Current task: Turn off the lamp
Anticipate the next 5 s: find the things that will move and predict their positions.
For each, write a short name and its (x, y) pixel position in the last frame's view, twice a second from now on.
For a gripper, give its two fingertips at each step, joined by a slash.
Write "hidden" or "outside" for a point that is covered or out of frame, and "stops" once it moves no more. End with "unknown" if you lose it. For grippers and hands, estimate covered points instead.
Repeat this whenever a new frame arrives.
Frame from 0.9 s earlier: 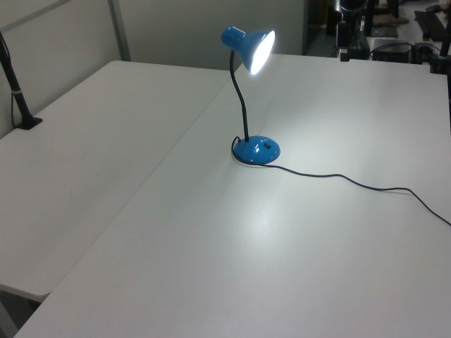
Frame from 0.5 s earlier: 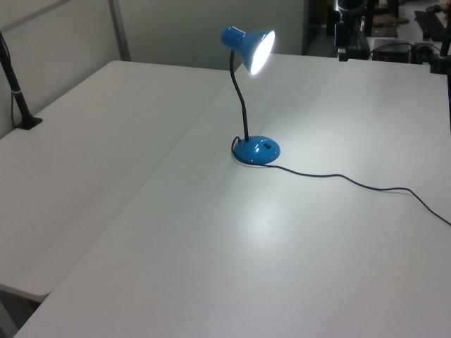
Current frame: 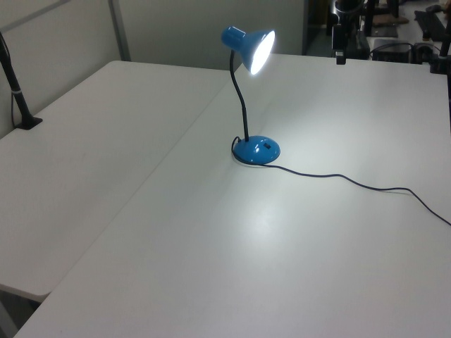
gripper: (351, 51)/(342, 64) (349, 49)/(343, 61) (344, 61)/(342, 69) (319, 93)/(319, 93) (293, 123)/(293, 123) (283, 134)/(283, 134) (277, 134)/(277, 134) (273, 141)/(273, 141) (271, 145)/(271, 145) (268, 147)/(268, 147) (269, 149)/(269, 149)

